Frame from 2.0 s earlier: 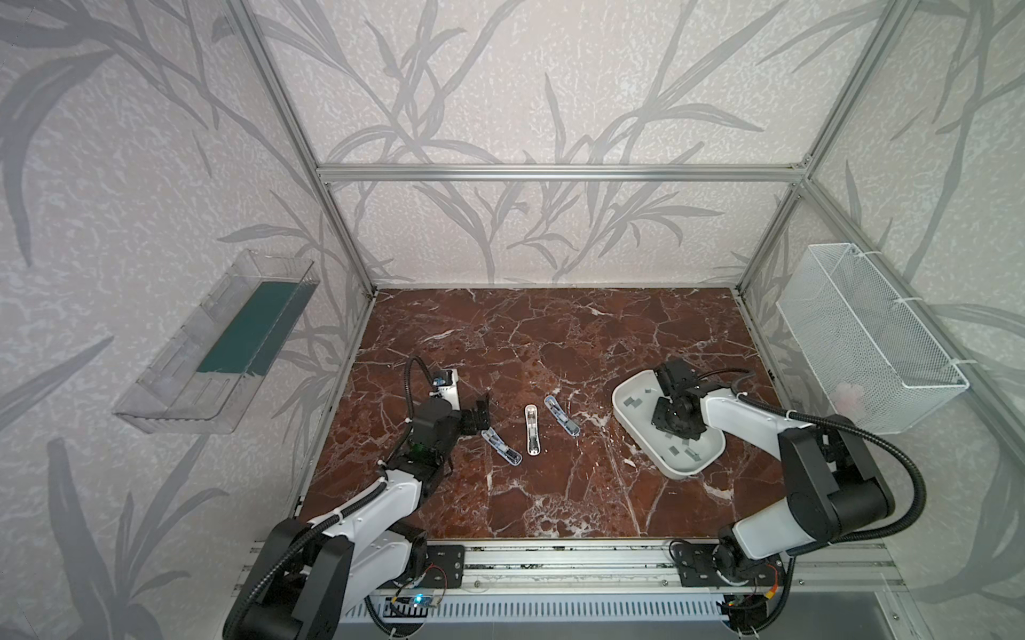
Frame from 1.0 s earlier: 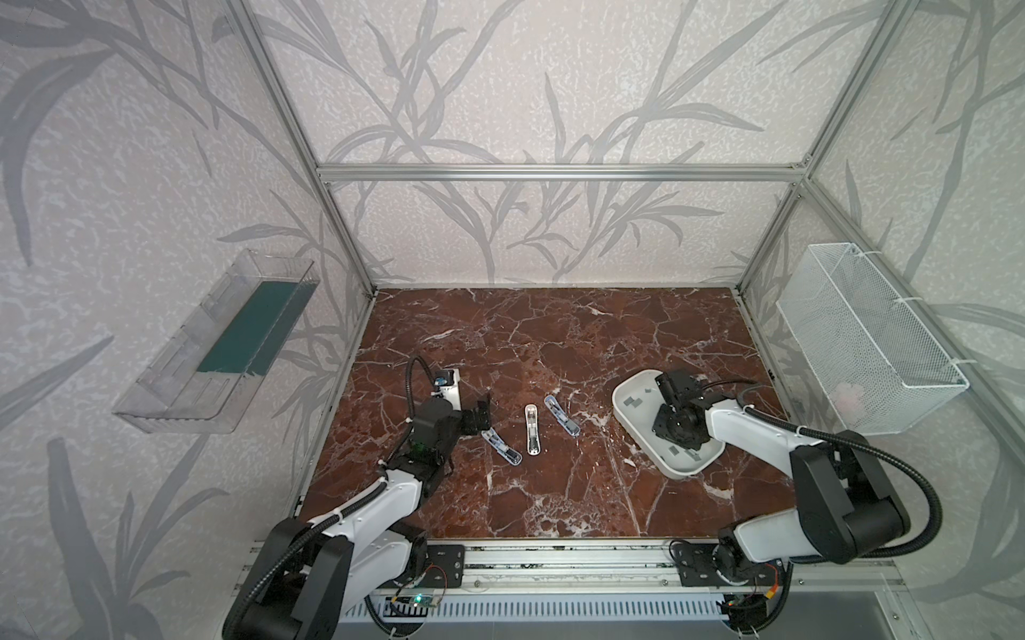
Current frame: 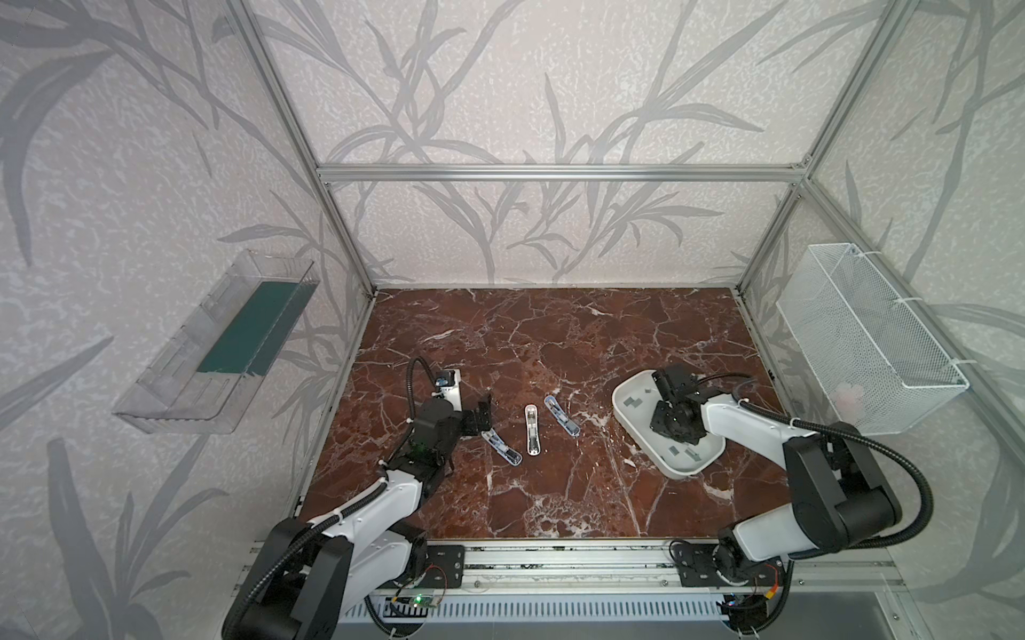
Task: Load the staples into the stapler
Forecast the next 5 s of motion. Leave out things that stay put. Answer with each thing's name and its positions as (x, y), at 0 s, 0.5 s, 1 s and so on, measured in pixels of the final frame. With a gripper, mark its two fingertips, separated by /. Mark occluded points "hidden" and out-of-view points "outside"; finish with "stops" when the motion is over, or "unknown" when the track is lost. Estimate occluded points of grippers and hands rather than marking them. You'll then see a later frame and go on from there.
robot's right gripper: (666, 427)/(671, 429) (670, 418)/(684, 423) (683, 434)/(698, 440) (683, 436)/(693, 441) (684, 435)/(691, 438) (687, 435)/(691, 437) (669, 398)/(674, 399) (580, 388)/(584, 387) (537, 425)/(541, 424) (534, 437)/(538, 435) (529, 437)/(534, 436)

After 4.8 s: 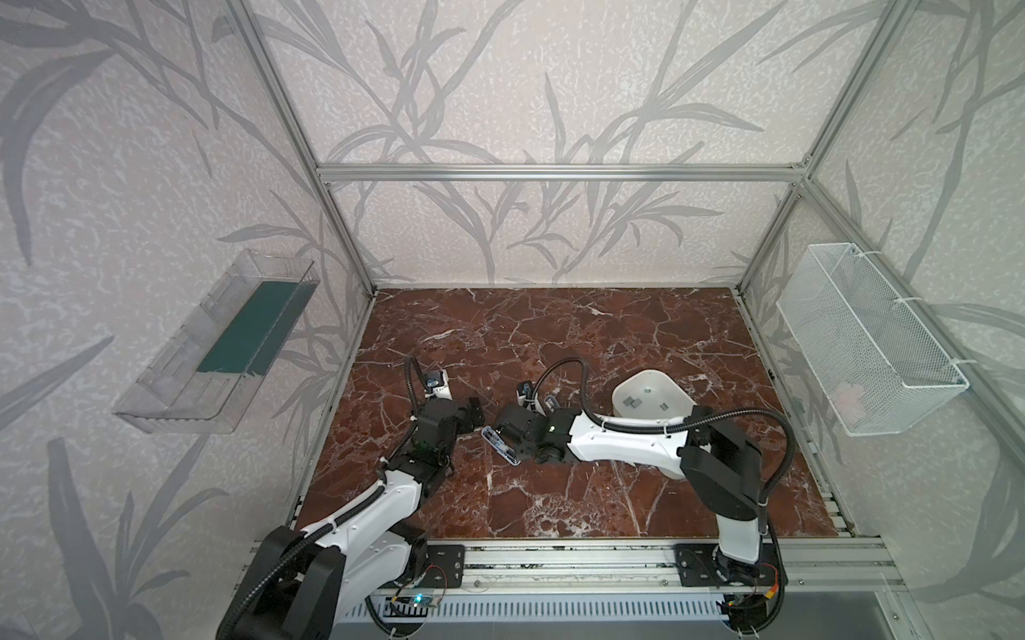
robot's right gripper: (528, 434)/(532, 433) (529, 437)/(533, 436) (527, 435)/(532, 434) (528, 435)/(532, 434) (528, 434)/(533, 434) (529, 436)/(534, 435) (530, 437)/(534, 436) (530, 443)/(538, 441) (532, 443)/(546, 440) (624, 391)/(645, 389) (671, 399)/(687, 400)

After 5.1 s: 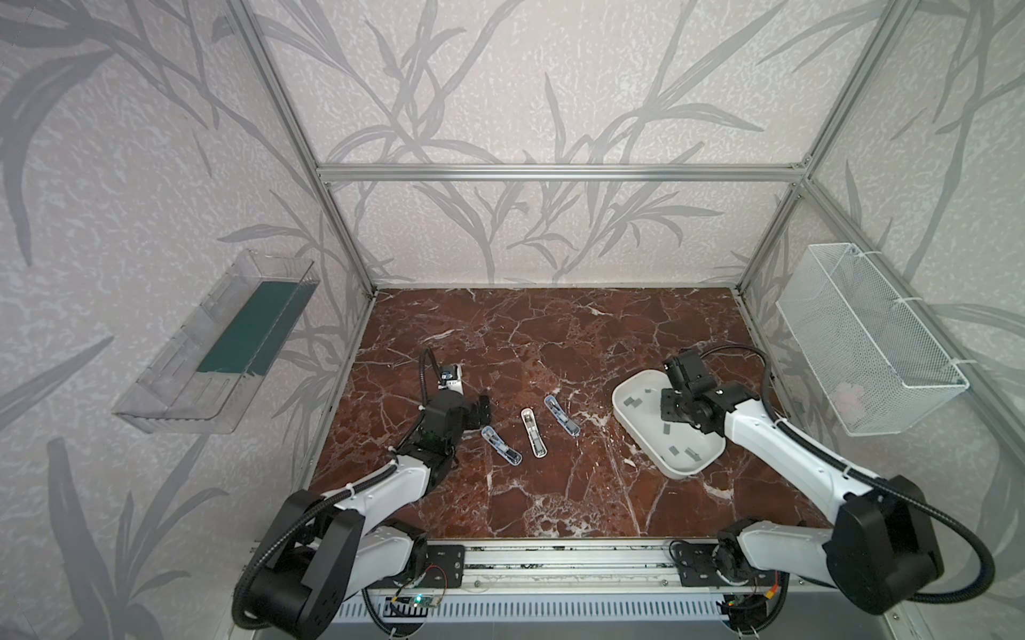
robot's left gripper: (449, 392)/(487, 391) (453, 391)/(490, 391) (453, 390)/(491, 390) (454, 390)/(492, 391) (456, 390)/(493, 391) (456, 390)/(494, 392) (456, 390)/(494, 392) (451, 388)/(489, 387) (435, 391)/(473, 383) (419, 418)/(456, 405) (421, 412)/(458, 399)
robot's right gripper: (670, 405)/(685, 406) (648, 393)/(660, 396) (633, 393)/(644, 396) (636, 401)/(647, 403) (646, 413)/(659, 415) (647, 413)/(654, 414) (645, 410)/(650, 411) (652, 398)/(656, 398) (592, 402)/(597, 401) (523, 433)/(526, 429) (507, 445)/(510, 441)

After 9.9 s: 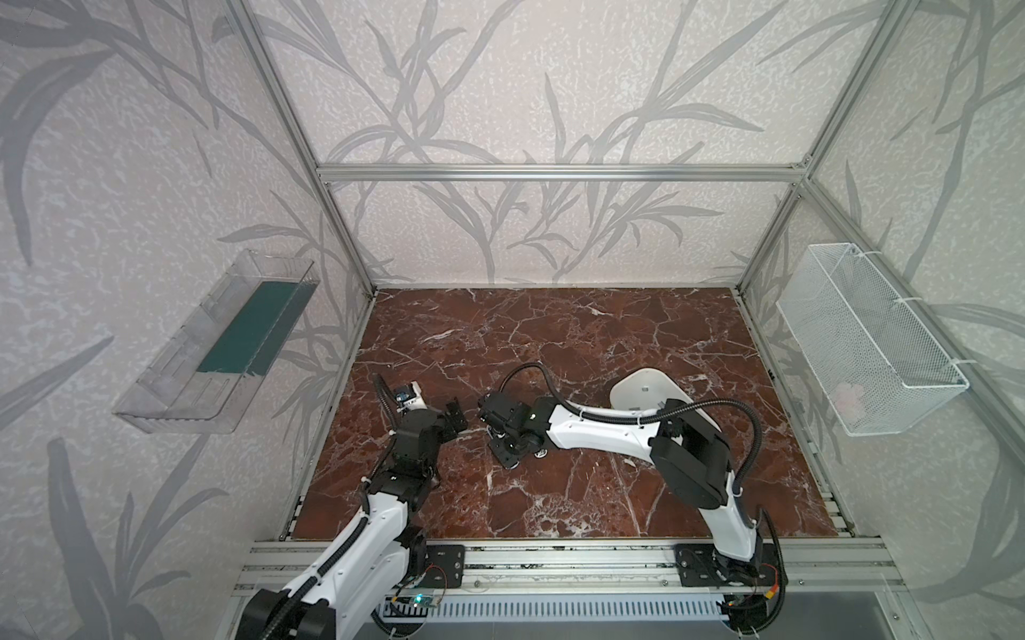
robot's left gripper: (421, 412)/(457, 398) (421, 412)/(457, 398) (421, 412)/(457, 399) (421, 412)/(457, 399) (421, 412)/(457, 399) (437, 403)/(471, 393) (440, 404)/(473, 394) (440, 403)/(474, 393) (446, 406)/(479, 397) stops
robot's right gripper: (502, 450)/(506, 447) (502, 449)/(506, 446) (502, 448)/(506, 445) (512, 454)/(519, 448) (520, 461)/(530, 452) (521, 455)/(530, 447) (508, 442)/(513, 438) (519, 447)/(522, 444) (525, 448)/(532, 442) (518, 453)/(524, 449) (523, 455)/(528, 451)

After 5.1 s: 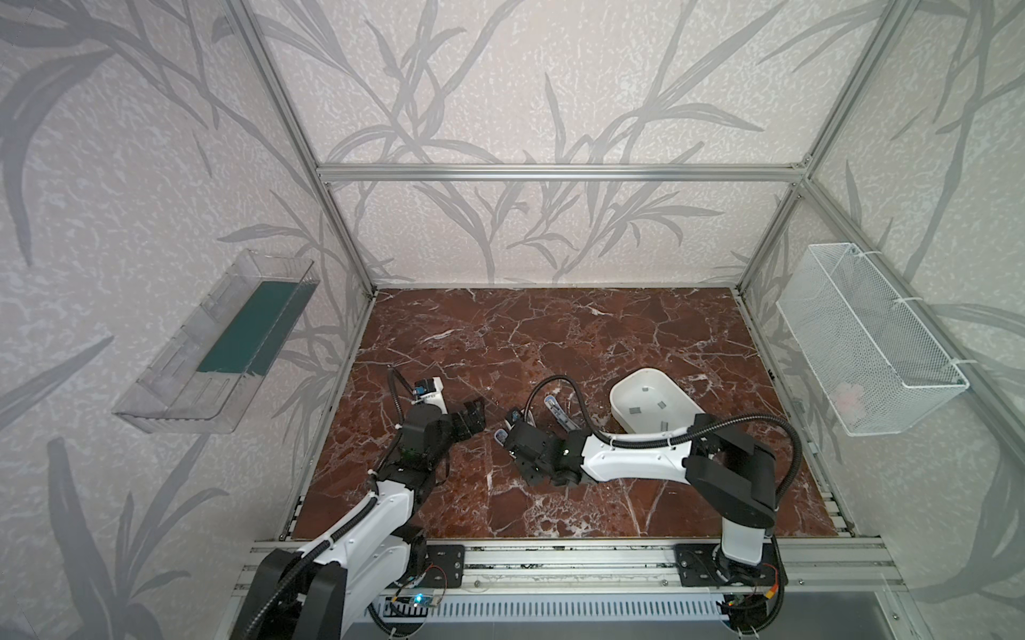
light blue stapler: (511, 448) (515, 450) (519, 452) (521, 453) (522, 454) (523, 454) (525, 454) (531, 455) stops
robot's left gripper: (453, 408)/(484, 400) (482, 419)/(512, 418) (481, 427)/(510, 424) (497, 435)/(520, 434) (514, 436)/(526, 438) (519, 440)/(533, 445) (519, 436)/(543, 450) (526, 443)/(549, 459) (531, 437)/(553, 454) (533, 438)/(554, 455) (540, 444)/(561, 466)
robot's right gripper: (525, 457)/(530, 452) (529, 467)/(540, 456) (521, 467)/(531, 456) (526, 469)/(535, 458) (525, 466)/(530, 460) (526, 465)/(530, 459) (530, 466)/(538, 458) (542, 467)/(551, 458) (555, 479)/(560, 472) (546, 475)/(551, 469) (548, 465)/(552, 461)

